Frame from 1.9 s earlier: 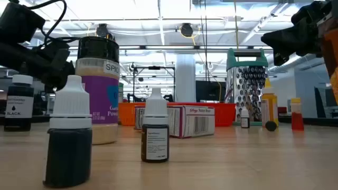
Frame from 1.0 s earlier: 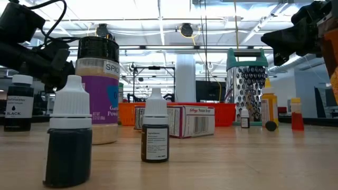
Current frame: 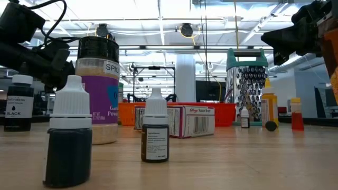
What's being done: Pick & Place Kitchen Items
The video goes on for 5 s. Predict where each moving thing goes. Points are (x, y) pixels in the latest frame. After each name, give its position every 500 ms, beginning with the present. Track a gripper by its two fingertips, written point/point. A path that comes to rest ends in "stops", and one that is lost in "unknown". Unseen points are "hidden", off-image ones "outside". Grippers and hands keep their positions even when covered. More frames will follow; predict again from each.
yellow squeeze bottle: (269, 105) (269, 105) (269, 105) (269, 105) (269, 105) (269, 105) (268, 103) (263, 93) (246, 73) (218, 69) (201, 83)
robot's right gripper: (265, 47)/(263, 49) (265, 44)/(263, 46) (259, 59)/(256, 64) (257, 71)/(255, 75) (258, 84)/(257, 86) (259, 91)/(258, 93) (257, 87)/(257, 88) (250, 70)/(250, 70) (232, 52)/(232, 53) (207, 49)/(207, 50) (190, 64)/(190, 65)

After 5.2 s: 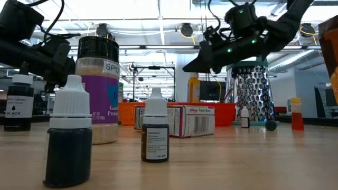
yellow squeeze bottle: (194, 89) (192, 98) (195, 102) (189, 104) stops
red bottle with yellow cap: (297, 115) (297, 115) (297, 115) (297, 115) (297, 115) (297, 115) (297, 115) (297, 115) (297, 115) (296, 113) (287, 104)
robot's right gripper: (184, 70)/(185, 70) (182, 79)/(182, 79) (180, 78)/(182, 80) (180, 62)/(183, 64) (202, 48)/(202, 51) (241, 58)/(237, 62) (259, 76)/(254, 80) (269, 92)/(264, 95) (277, 105)/(272, 107) (278, 115)/(277, 115) (266, 97)/(265, 98)

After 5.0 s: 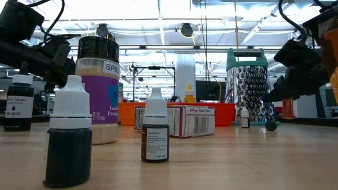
red bottle with yellow cap: (287, 104) (261, 71) (239, 74) (219, 78) (215, 81) (211, 73) (207, 75) (201, 79) (201, 80) (203, 92) hidden
robot's right gripper: (266, 97)/(265, 98) (241, 64)/(241, 65) (219, 61)/(219, 62) (203, 73)/(204, 74) (202, 77)/(202, 77) (197, 65)/(197, 66) (198, 68)/(199, 69) (188, 74)/(188, 75) (190, 76)/(191, 77) (190, 80)/(192, 80) (188, 75)/(190, 75)

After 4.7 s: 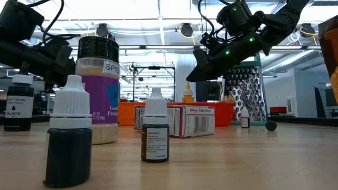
dark dropper bottle with white cap: (245, 118) (245, 118) (245, 118) (245, 118) (245, 118) (246, 118) (242, 110) (231, 92) (221, 73) hidden hidden
robot's right gripper: (190, 80)/(193, 81) (191, 68)/(192, 68) (219, 74)/(219, 74) (240, 94)/(240, 93) (244, 102)/(244, 102) (241, 108)/(242, 107) (243, 110)/(243, 110) (240, 105)/(240, 106) (218, 67)/(219, 67) (208, 84)/(209, 85) (205, 90)/(208, 90)

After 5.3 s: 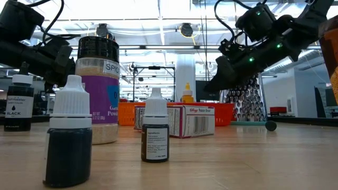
dropper bottle with green label: (271, 126) (271, 126) (271, 126) (271, 126) (271, 126) (263, 125) (254, 125) (253, 125) (242, 110) (214, 72) (210, 84)
robot's right gripper: (206, 88)/(209, 89) (223, 76)/(223, 78) (250, 88)/(248, 90) (264, 98)/(260, 101) (276, 114)/(271, 115) (272, 125)/(268, 124) (257, 115)/(254, 116) (256, 131)/(254, 130) (247, 110)/(246, 110) (215, 74)/(216, 74) (210, 86)/(211, 86)

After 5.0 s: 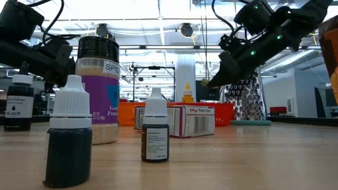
robot's left gripper: (91, 84)/(94, 81) (91, 84)/(94, 81) (91, 84)/(94, 81) (94, 80)/(96, 76) (88, 45)/(80, 34) (77, 47)/(67, 37) (51, 49)/(41, 38) (47, 46)/(36, 34) (47, 57)/(30, 41) (40, 81)/(24, 70) (32, 99)/(15, 94)
robot's right gripper: (210, 86)/(211, 86) (207, 87)/(208, 87) (207, 87)/(210, 87) (202, 78)/(205, 79) (201, 69)/(203, 71) stops

